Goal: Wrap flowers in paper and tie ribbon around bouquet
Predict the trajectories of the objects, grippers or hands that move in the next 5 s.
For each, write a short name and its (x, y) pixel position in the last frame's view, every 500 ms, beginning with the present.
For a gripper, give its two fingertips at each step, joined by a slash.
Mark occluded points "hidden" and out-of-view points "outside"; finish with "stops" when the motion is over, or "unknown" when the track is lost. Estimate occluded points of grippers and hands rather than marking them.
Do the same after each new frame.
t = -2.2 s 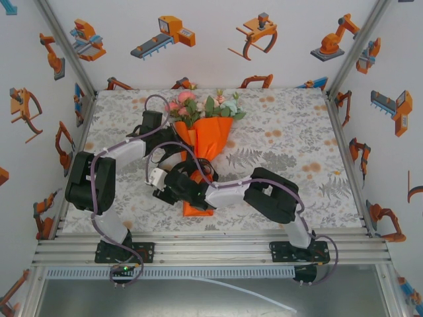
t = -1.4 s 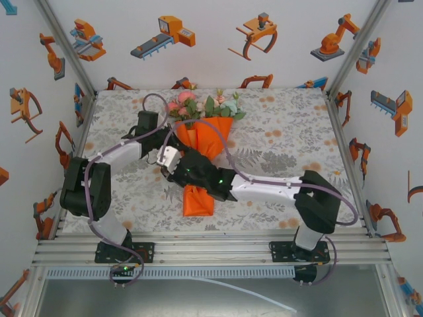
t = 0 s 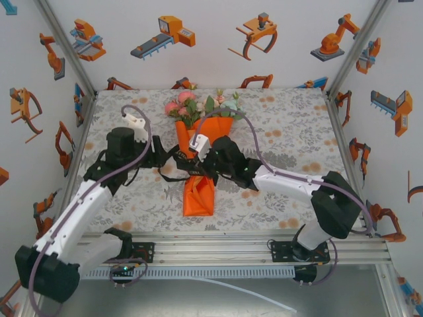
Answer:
robot's left gripper: (152, 144)/(165, 145) (181, 155)/(192, 165) (191, 162)/(191, 162) (194, 155)/(194, 155) (193, 156)/(193, 156) (192, 156)/(192, 156) (195, 159)/(195, 159) (195, 159)/(195, 159) (196, 155)/(196, 155) stops
robot's right gripper: (191, 160)/(191, 160) (190, 163)/(190, 163) (189, 164)/(191, 160) (210, 151)/(218, 148) (204, 157)/(212, 156) (204, 158)/(207, 158) (203, 153)/(203, 153) (193, 155)/(194, 155) (190, 159)/(197, 157) (213, 153)/(217, 153) (206, 158)/(209, 158)

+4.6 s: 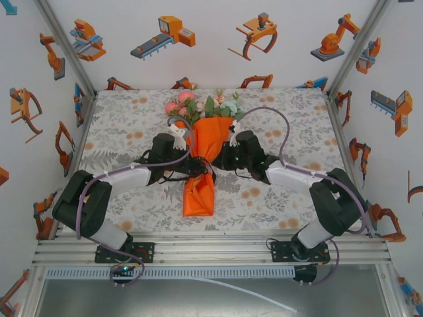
robot's left gripper: (197, 156)/(197, 156) (197, 155)/(197, 155) (197, 156)/(197, 156) (198, 156)/(198, 156) (182, 150)/(186, 149) (192, 147)/(197, 146) (193, 151)/(195, 150) (190, 150)/(190, 150) (190, 150)/(192, 149) (197, 153)/(202, 151) (196, 153)/(197, 153)
robot's right gripper: (215, 153)/(218, 153) (203, 157)/(207, 157) (199, 152)/(205, 153) (199, 155)/(200, 155) (201, 154)/(201, 154) (201, 156)/(201, 156) (200, 157)/(200, 157) (203, 157)/(205, 157) (208, 155)/(209, 155) (207, 155)/(207, 155) (210, 154)/(213, 154)

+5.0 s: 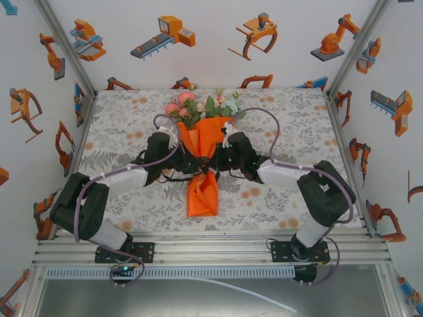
robot's left gripper: (196, 153)/(197, 153) (193, 155)/(193, 155) (193, 155)/(193, 155) (193, 155)/(193, 155) (191, 153)/(192, 153) (189, 153)/(191, 153) (173, 146)/(179, 144) (176, 148)/(181, 147) (168, 140)/(183, 146) (177, 146)/(184, 147) (156, 152)/(161, 150)
robot's right gripper: (210, 154)/(213, 154) (212, 154)/(212, 154) (204, 152)/(210, 149) (202, 157)/(206, 155) (205, 150)/(205, 150) (217, 151)/(217, 151) stops

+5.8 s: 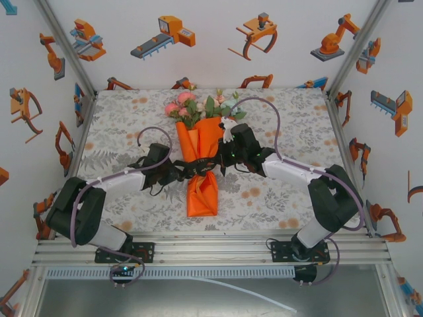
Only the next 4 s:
black ribbon: (200, 166) (196, 166) (194, 167) (190, 170) (193, 173) (197, 174) (201, 174) stops
robot's left gripper: (169, 170)/(174, 167) (159, 163)/(159, 163) (141, 160)/(141, 160) (134, 168)/(134, 168) (133, 171)/(133, 171) (135, 174)/(135, 174) (117, 157)/(135, 147) (103, 174)/(126, 166) (113, 150)/(135, 145)
robot's right gripper: (215, 149)/(215, 149) (221, 147)/(221, 147) (238, 154)/(238, 154) (248, 158)/(248, 158) (261, 160)/(261, 160) (268, 163)/(268, 163) (274, 146)/(286, 150) (296, 163)/(314, 168) (291, 149)/(313, 153)

